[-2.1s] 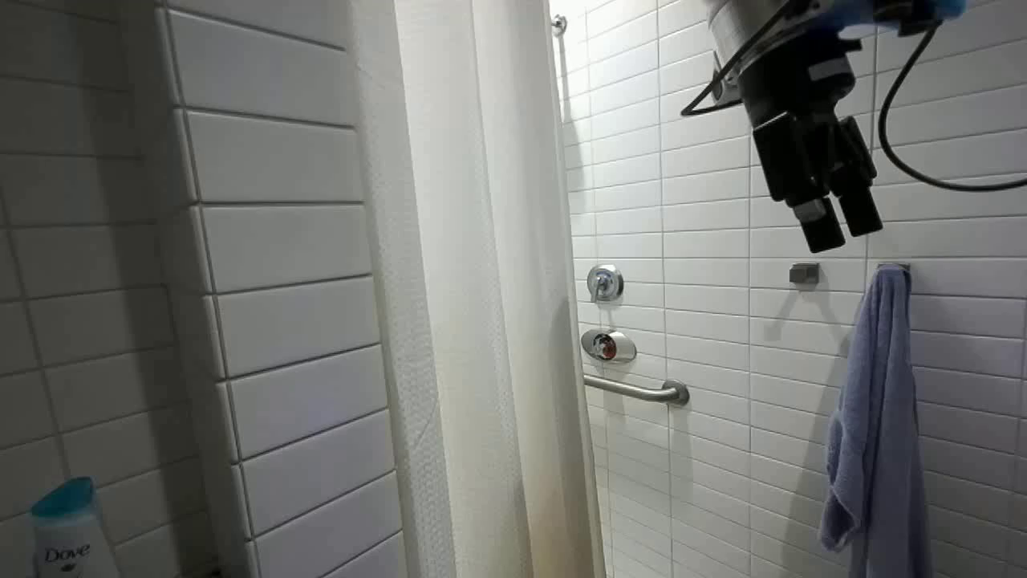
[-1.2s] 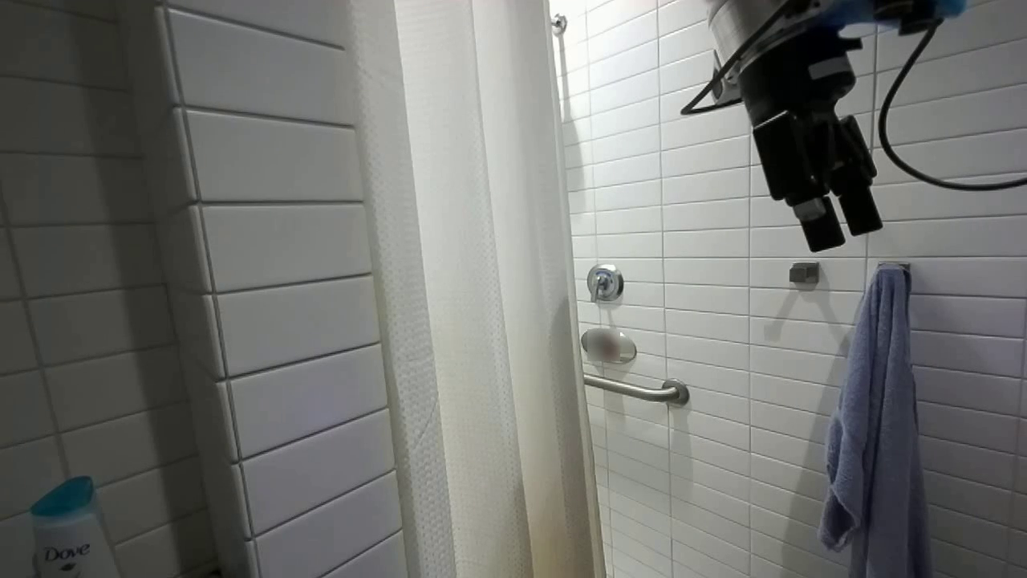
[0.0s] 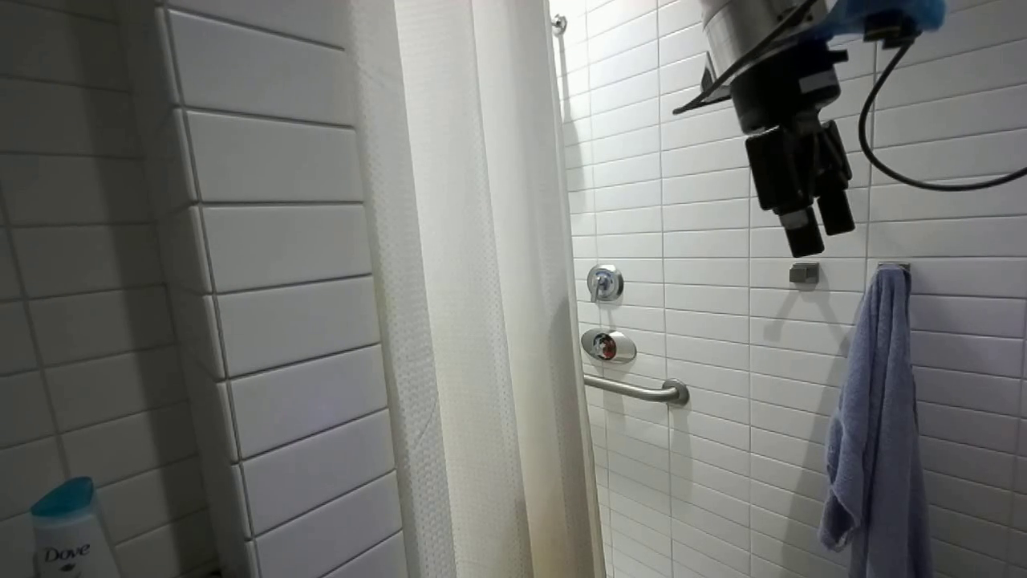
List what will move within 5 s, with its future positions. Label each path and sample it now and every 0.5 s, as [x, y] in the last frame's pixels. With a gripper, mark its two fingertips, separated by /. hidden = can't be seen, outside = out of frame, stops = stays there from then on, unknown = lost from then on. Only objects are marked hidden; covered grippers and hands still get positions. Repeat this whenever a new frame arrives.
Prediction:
gripper: [841, 237]/[812, 258] [793, 243]/[778, 267] [772, 245]/[764, 270] [745, 222]/[739, 250] [779, 36]/[782, 49] [861, 111]/[887, 126] [896, 177]/[938, 204] [897, 177]/[938, 204] [840, 171]/[877, 198] [767, 172]/[799, 200] [741, 178]/[780, 207]

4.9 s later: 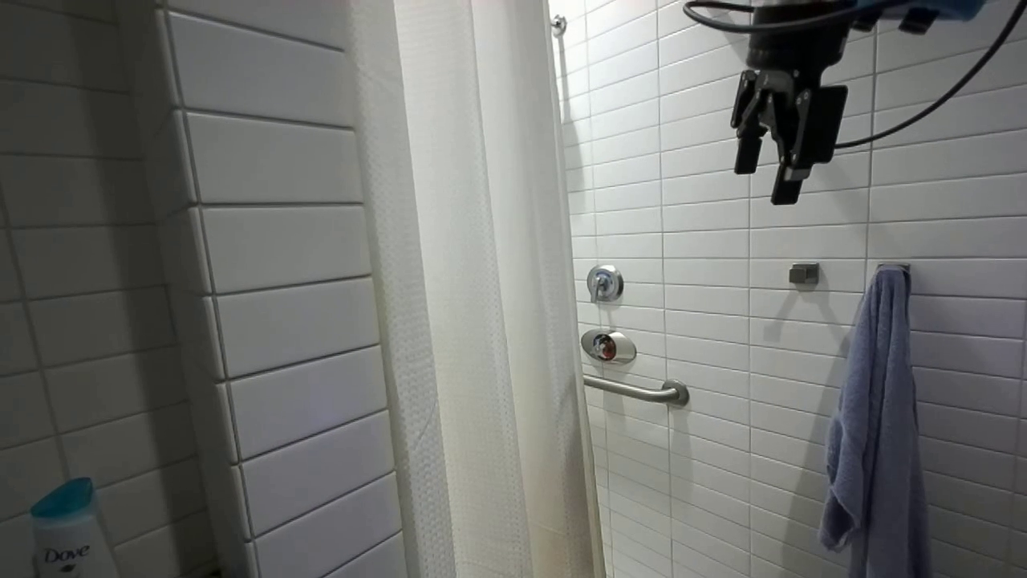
gripper: [744, 176]/[780, 205] [702, 105]/[743, 124] [651, 47]/[687, 55] [649, 48]/[685, 56] [649, 48]/[684, 56] [608, 38]/[624, 46] [567, 6]/[583, 23] [556, 7]/[571, 28] [523, 9]/[534, 43] [533, 27]/[541, 61] [555, 19]/[556, 47]

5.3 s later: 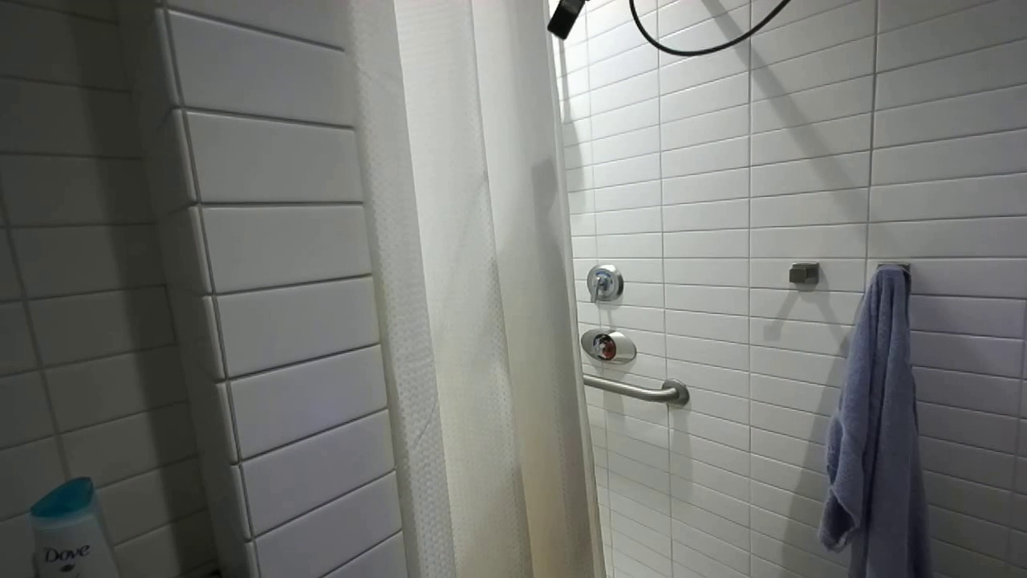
gripper: [565, 20]/[555, 37] [571, 39]/[554, 43] [569, 37]/[552, 41] outside outside outside outside [559, 26]/[521, 35] [556, 30]/[519, 39] [556, 30]/[519, 40] [551, 51]/[513, 61]

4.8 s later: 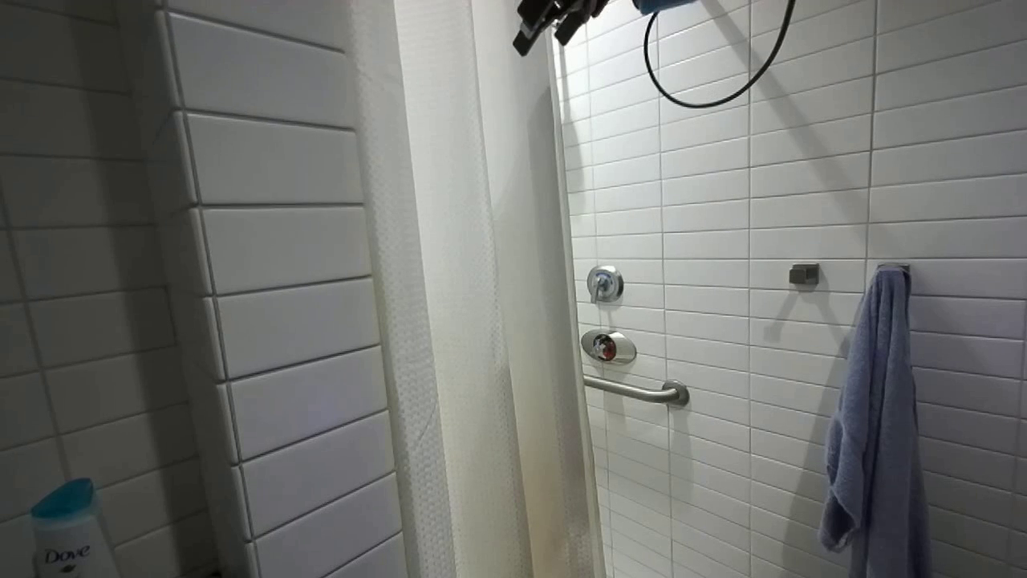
gripper: [558, 39]/[520, 49] [535, 59]/[496, 70] [518, 43]/[490, 55] [504, 41]/[498, 43] [513, 20]/[492, 31] outside/[495, 12] [576, 25]/[519, 42] [607, 36]/[547, 54] [595, 43]/[540, 52] [546, 51]/[498, 46] [523, 42]/[491, 44]

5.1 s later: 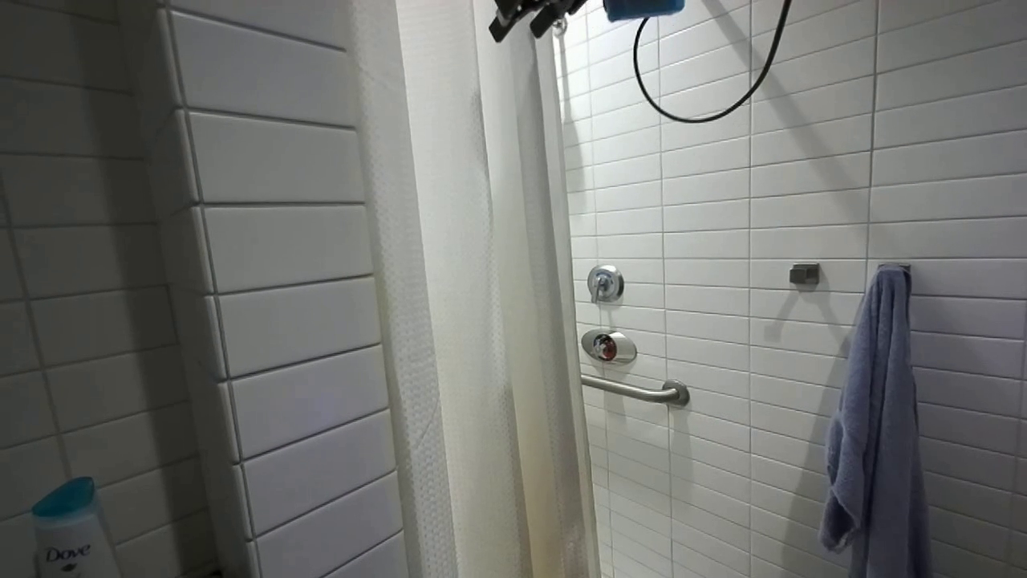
gripper: [531, 30]/[495, 35] [549, 16]/[508, 26] [554, 35]/[516, 44] [537, 46]/[517, 52] [517, 39]/[516, 39] [512, 39]/[511, 40] [517, 28]/[499, 34] [517, 21]/[488, 31] [506, 27]/[500, 28] [479, 22]/[478, 22] [445, 9]/[445, 9]

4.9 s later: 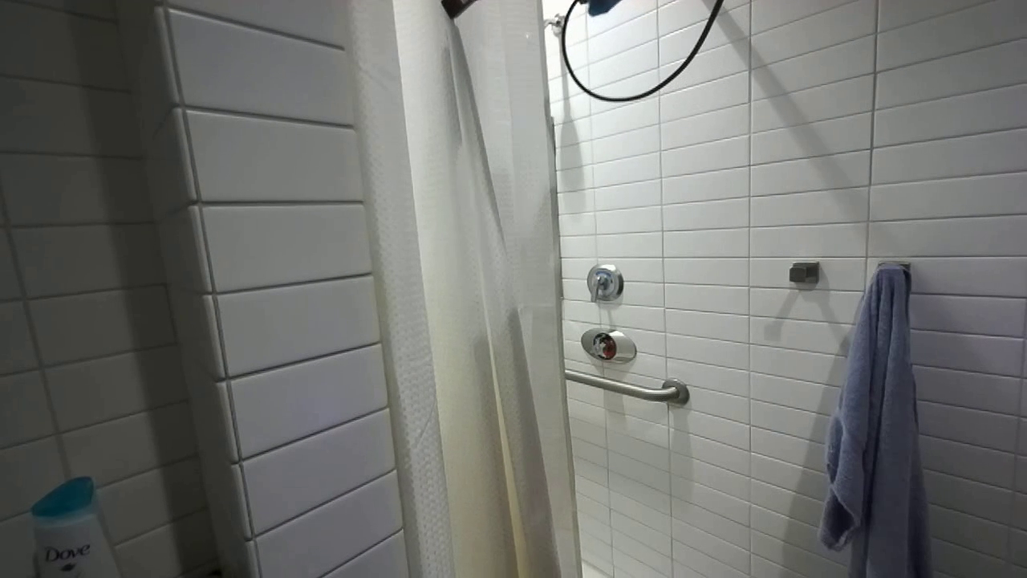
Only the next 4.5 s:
gripper: [448, 11]/[448, 11] outside outside [481, 16]/[490, 22] [490, 3]/[483, 21] outside/[480, 24] [544, 6]/[508, 37] outside/[519, 5] outside/[455, 1] [489, 1]/[447, 10]

